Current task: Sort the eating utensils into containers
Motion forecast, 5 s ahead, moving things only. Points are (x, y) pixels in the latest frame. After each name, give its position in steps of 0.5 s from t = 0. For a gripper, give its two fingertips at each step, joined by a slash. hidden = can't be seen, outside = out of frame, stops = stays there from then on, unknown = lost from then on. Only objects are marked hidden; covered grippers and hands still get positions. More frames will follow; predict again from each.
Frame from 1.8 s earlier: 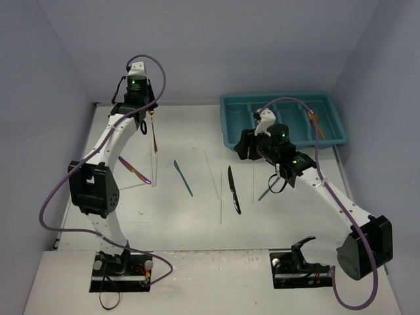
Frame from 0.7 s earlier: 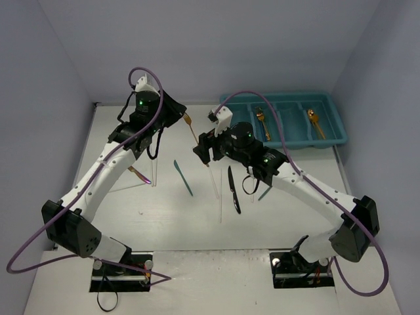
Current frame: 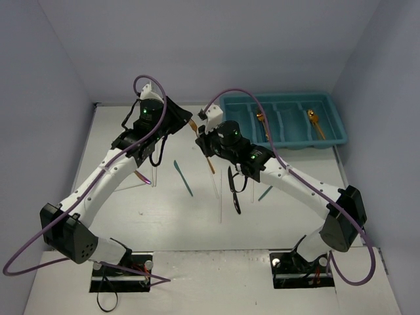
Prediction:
gold fork: (202, 145) (220, 133) (266, 115) (264, 125) stops
teal plastic knife: (272, 186) (272, 186) (272, 186) (272, 186) (272, 186) (272, 186) (272, 186) (274, 186) (281, 176) (289, 142) hidden
robot's left gripper: (188, 117)/(191, 114) (171, 124)/(186, 114) (113, 145)/(138, 137) (115, 164)/(141, 159) stops
robot's right gripper: (196, 141)/(197, 139) (218, 130)/(220, 129) (267, 109)/(268, 109) (257, 115)/(266, 115) (274, 117)/(291, 121) (272, 167)/(289, 174) (266, 183)/(279, 191) (272, 185)/(276, 188) (281, 177)/(283, 178) (285, 123)/(287, 124) (248, 107)/(250, 107)

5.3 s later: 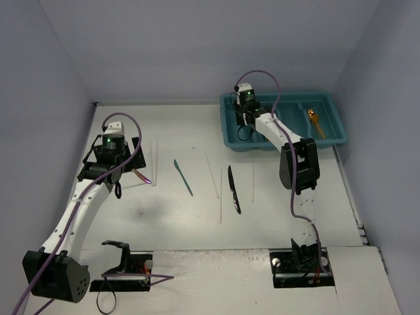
black knife: (234, 190) (234, 190) (234, 190) (234, 190) (234, 189) (232, 188) (237, 167) (242, 123) (237, 126) hidden (237, 128)
robot's right gripper: (240, 120)/(244, 120) (243, 121)/(257, 119) (237, 179)/(253, 175) (228, 201)/(244, 198) (230, 198)/(239, 197) (230, 191)/(233, 191) (235, 173)/(239, 173) (242, 124)/(245, 124) (231, 126)/(240, 125) (197, 150)/(211, 144) (185, 191)/(197, 185)

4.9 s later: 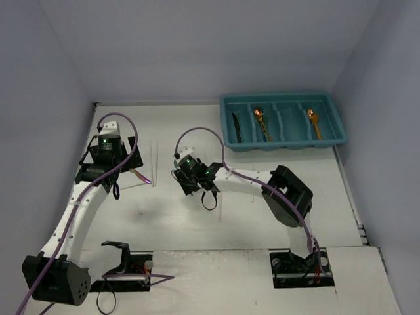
teal plastic knife: (183, 178) (183, 178) hidden hidden hidden hidden (236, 127) (236, 127) (236, 127) (236, 127) hidden
iridescent knife: (135, 171) (135, 171) (135, 171) (135, 171) (135, 171) (135, 171) (135, 171) (135, 171) (134, 166) (140, 152) (161, 143)
robot's left gripper: (112, 165)/(137, 159) (105, 164)/(131, 156) (107, 165)/(132, 157) (113, 168)/(137, 158) (123, 178)/(144, 165) (128, 177)/(146, 164) (127, 179)/(142, 167) (132, 178)/(139, 171) (136, 170)/(138, 168) (144, 159)/(146, 158) (161, 133)/(163, 132)
robot's right gripper: (187, 187)/(198, 181) (185, 184)/(189, 182) (187, 161)/(189, 160) (235, 111)/(238, 111) (234, 120)/(245, 119) (249, 134)/(261, 132) (251, 142)/(264, 141) (251, 142)/(264, 141) (253, 142)/(265, 141) (252, 142)/(264, 141) (231, 143)/(245, 140)

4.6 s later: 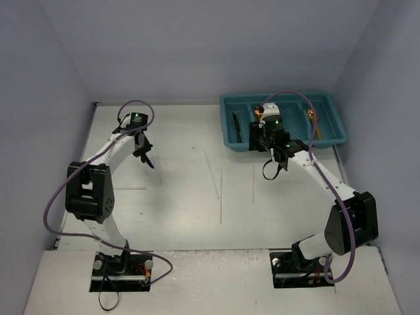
iridescent knife: (140, 150) (167, 141) (193, 132) (206, 128) (210, 128) (230, 121) (240, 112) (236, 128) stops
robot's left gripper: (143, 153)/(145, 152) (168, 132)/(171, 131) (198, 133)/(200, 133) (207, 136)/(210, 136) (209, 137)/(211, 137) (164, 143)/(189, 139) (109, 158)/(136, 150) (113, 164)/(139, 158) stops
robot's right gripper: (250, 142)/(263, 140) (221, 147)/(235, 143) (207, 147)/(221, 143) (202, 147)/(216, 143) (207, 147)/(209, 146) (231, 138)/(234, 138) (235, 123)/(238, 123) (234, 125)/(245, 125) (259, 137)/(274, 139) (252, 175)/(263, 177) (251, 177)/(253, 177)

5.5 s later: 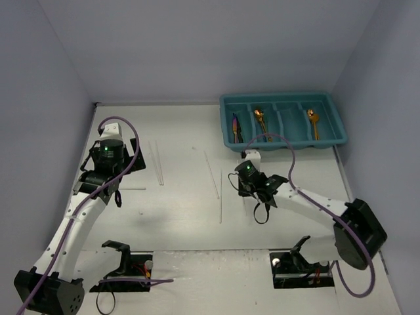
white chopstick: (242, 186) (280, 121) (290, 123) stops
white chopstick: (220, 196) (220, 196) (220, 196) (220, 196) (220, 196) (220, 196) (221, 196) (228, 194) (244, 186) (267, 153) (288, 123)
robot's right gripper: (241, 187)/(243, 187) (279, 118)/(281, 118) (291, 121)/(293, 121) (288, 112)/(299, 112) (252, 130)/(268, 128) (223, 189)/(238, 186) (216, 201)/(231, 198) (226, 199)/(232, 198) (240, 190)/(242, 190) (269, 116)/(271, 116) (293, 115)/(296, 115)

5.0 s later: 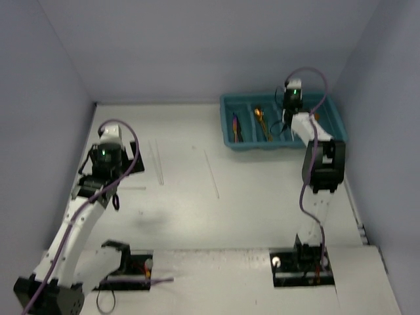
white chopstick: (211, 175) (211, 175) (211, 175) (211, 175) (211, 175) (213, 164) (259, 127) (283, 119) (286, 125) hidden hidden
robot's left gripper: (111, 166)/(138, 161) (113, 166)/(139, 161) (113, 166)/(139, 161) (113, 166)/(139, 161) (112, 166)/(139, 161) (112, 166)/(139, 161) (112, 166)/(139, 161) (114, 170)/(139, 162) (115, 192)/(135, 175) (114, 201)/(126, 180) (115, 199)/(123, 179)
robot's right gripper: (293, 116)/(296, 115) (276, 109)/(293, 108) (221, 164)/(237, 159) (213, 186)/(225, 183) (208, 178)/(212, 177) (203, 162)/(205, 161) (276, 102)/(278, 102) (286, 118)/(290, 117) (280, 112)/(293, 111) (264, 132)/(279, 132) (260, 131)/(274, 132)

